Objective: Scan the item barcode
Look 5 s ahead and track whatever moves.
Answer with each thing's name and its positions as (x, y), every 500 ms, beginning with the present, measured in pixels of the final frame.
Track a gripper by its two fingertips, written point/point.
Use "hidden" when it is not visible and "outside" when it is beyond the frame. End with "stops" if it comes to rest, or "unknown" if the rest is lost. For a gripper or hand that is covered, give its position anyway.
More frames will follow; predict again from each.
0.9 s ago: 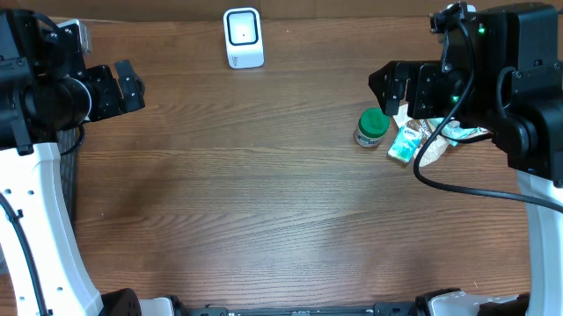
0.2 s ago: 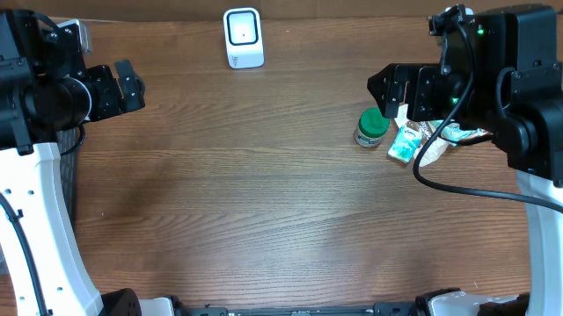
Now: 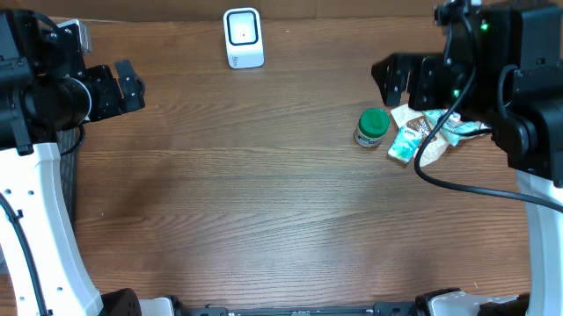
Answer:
robot's left gripper: (91, 101)/(143, 85) (91, 101)/(143, 85) (91, 101)/(143, 85) (91, 101)/(143, 85) (91, 101)/(143, 85) (91, 101)/(143, 85) (91, 101)/(143, 85) (92, 105)/(144, 89) (74, 127)/(135, 113) (102, 136)/(156, 129) (137, 167)/(184, 166)
robot's right gripper: (377, 69)/(432, 65) (418, 25)/(482, 21) (419, 107)/(475, 101) (398, 165)/(445, 156) (388, 181)/(432, 173) stops

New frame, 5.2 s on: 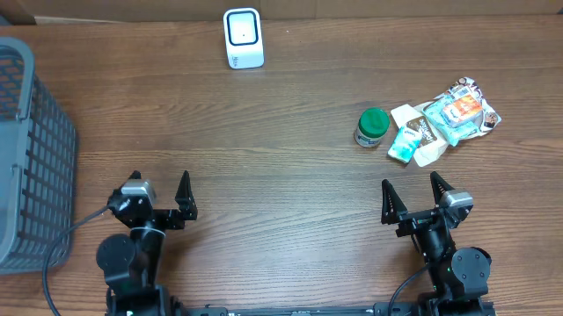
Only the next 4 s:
robot's left gripper: (140, 174)/(186, 174) (135, 183)/(182, 179) (134, 187)/(181, 183) (134, 187)/(181, 183) (154, 183)/(200, 186) stops

